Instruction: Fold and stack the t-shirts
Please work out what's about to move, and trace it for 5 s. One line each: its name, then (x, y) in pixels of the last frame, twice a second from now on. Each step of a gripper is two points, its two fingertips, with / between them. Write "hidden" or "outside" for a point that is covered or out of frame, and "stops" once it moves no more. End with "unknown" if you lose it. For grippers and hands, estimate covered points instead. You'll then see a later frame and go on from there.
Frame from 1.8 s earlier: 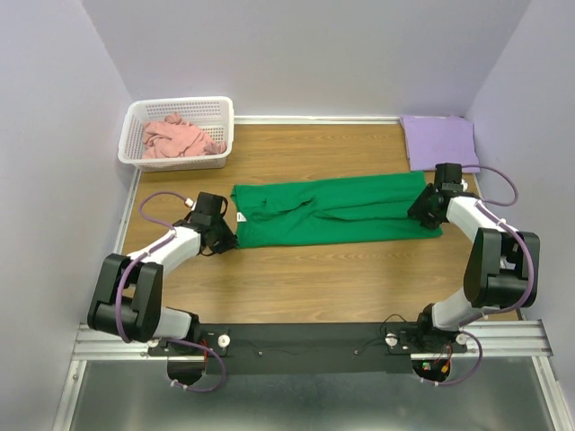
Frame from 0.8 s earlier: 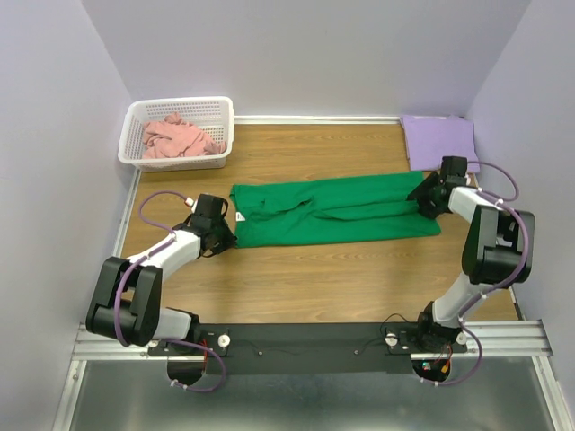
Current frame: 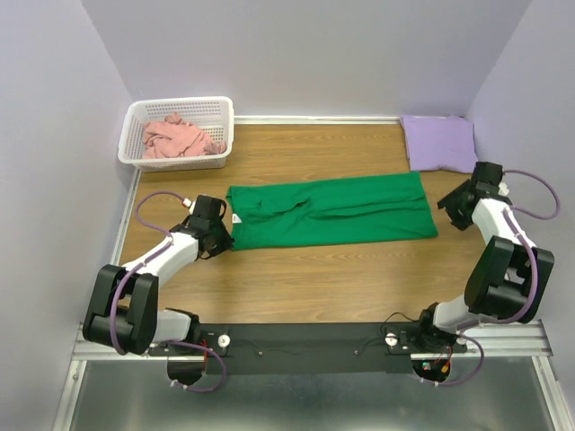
green t-shirt: (331, 211) (330, 212) (327, 213) (328, 221) (327, 224) stops
robot's left gripper: (230, 245)/(230, 245) (229, 246)/(229, 246) (227, 248)/(227, 248) (223, 253)/(223, 253) (212, 253)/(228, 242) (233, 231)/(244, 225) (239, 247)/(248, 242) (240, 246)/(249, 241) (237, 251)/(246, 246) stops
robot's right gripper: (439, 207)/(452, 222) (427, 227)/(437, 240) (430, 233)/(433, 237) (440, 248)/(440, 248) (429, 216)/(443, 235) (311, 193)/(331, 186) (272, 218)/(287, 200) (274, 220)/(287, 201) (282, 191)/(299, 175) (294, 181)/(311, 173) (272, 188)/(276, 185)

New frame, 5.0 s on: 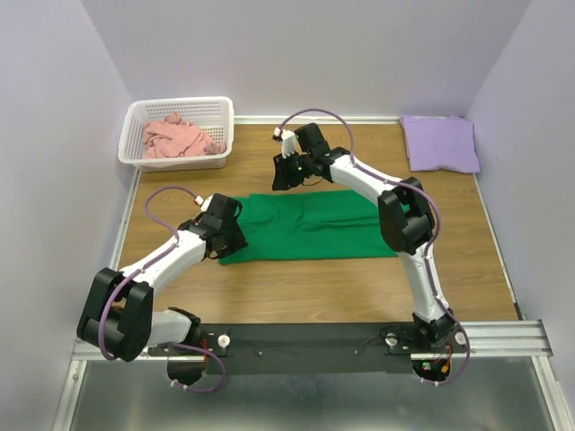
robot's right gripper: (272, 188)/(276, 185) (266, 195)/(271, 192) (253, 194)/(258, 189) (251, 194)/(253, 193) (251, 192)/(251, 192) (250, 194)/(251, 192) (250, 196)/(253, 193) (252, 195)/(252, 195) (257, 187)/(257, 187) (261, 183)/(261, 183) (261, 180)/(269, 175)

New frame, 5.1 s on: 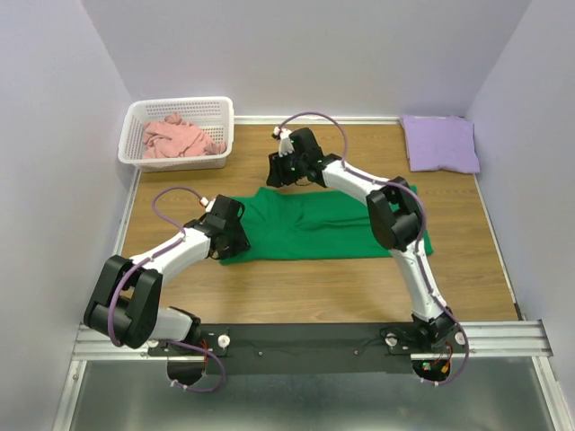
robot's left gripper: (235, 254)/(248, 247) (233, 256)/(248, 248) (230, 257)/(242, 250) (224, 258)/(235, 249) (218, 231)/(235, 218) (225, 232)/(243, 221) (227, 229)/(243, 221) (240, 196)/(257, 192) (252, 188)/(268, 188) (259, 193)/(272, 192) (265, 192)/(269, 192)
robot's right gripper: (266, 183)/(275, 179) (324, 195)/(333, 194) (401, 225)/(412, 231) (426, 240)/(434, 249) (398, 212)/(409, 219) (328, 219)/(334, 221) (328, 222)/(333, 223) (313, 198)/(317, 199) (304, 205)/(309, 207) (302, 203)/(306, 205) (301, 202)/(305, 204)

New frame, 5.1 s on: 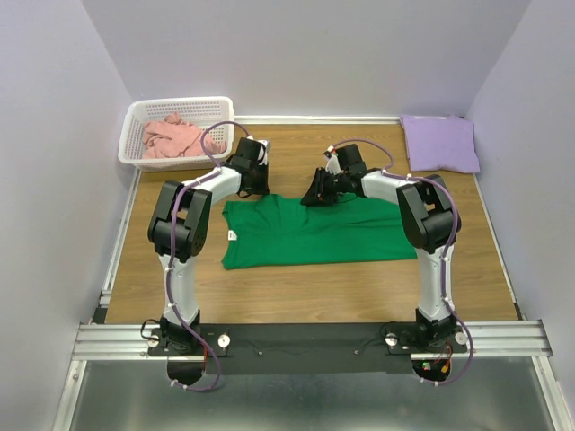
robot's left gripper: (266, 192)/(269, 192) (267, 192)/(267, 192) (265, 191)/(265, 191) (263, 180)/(263, 180) (260, 189)/(260, 189) (255, 203)/(255, 203) (253, 218)/(253, 218) (246, 227)/(258, 226) (239, 217)/(257, 215) (245, 241)/(260, 236) (242, 232)/(260, 224)
robot's right gripper: (300, 202)/(305, 204) (300, 203)/(305, 205) (304, 205)/(304, 205) (305, 203)/(305, 203) (307, 205)/(307, 205) (306, 213)/(306, 213) (306, 217)/(306, 217) (303, 219)/(304, 219) (287, 207)/(291, 206) (296, 229)/(299, 228) (341, 206)/(354, 205)

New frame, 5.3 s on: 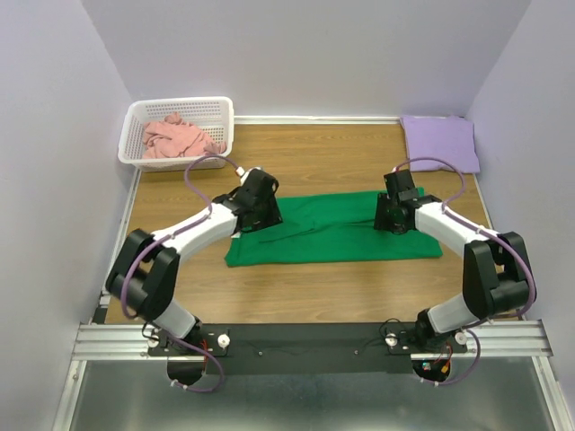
green t-shirt: (333, 227) (334, 225) (324, 233) (321, 235) (321, 235) (316, 234) (299, 231) (295, 226) (295, 222) stops
robot's left gripper: (268, 224)/(281, 219) (278, 213)/(291, 210) (287, 178)/(301, 178) (275, 164)/(297, 162) (277, 195)/(298, 192) (282, 186)/(302, 185) (276, 177)/(296, 176) (264, 186)/(281, 184) (271, 190)/(284, 189) (277, 176)/(288, 174) (256, 157)/(282, 151)
robot's right gripper: (375, 227)/(390, 229) (373, 241)/(388, 245) (311, 281)/(329, 279) (321, 272)/(343, 267) (336, 280)/(360, 271) (337, 283)/(358, 276) (297, 283)/(317, 277) (302, 259)/(325, 252) (306, 277)/(326, 271) (298, 267)/(316, 262) (302, 251)/(321, 249)

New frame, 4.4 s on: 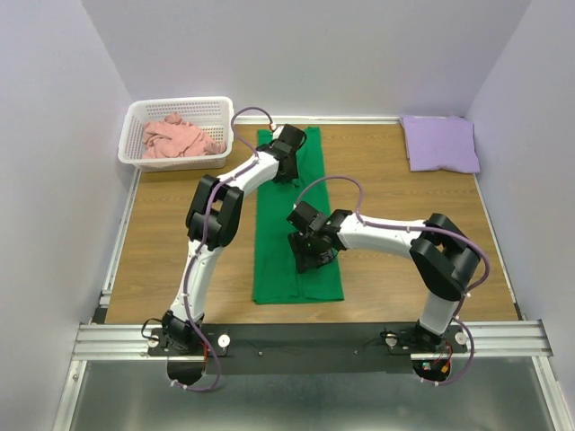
robot's left gripper: (278, 177)/(289, 175) (262, 168)/(286, 164) (233, 243)/(259, 238) (247, 279)/(270, 272) (249, 294)/(271, 288) (247, 297)/(261, 294) (250, 296)/(260, 294) (257, 294)/(258, 294) stops
robot's right gripper: (299, 270)/(317, 265) (299, 256)/(318, 252) (325, 266)/(340, 267) (331, 280)/(341, 280) (340, 281)/(350, 281) (338, 283)/(351, 283) (336, 285)/(349, 286) (336, 290)/(349, 291) (334, 294)/(346, 295) (337, 297)/(340, 298) (341, 298)/(341, 298)

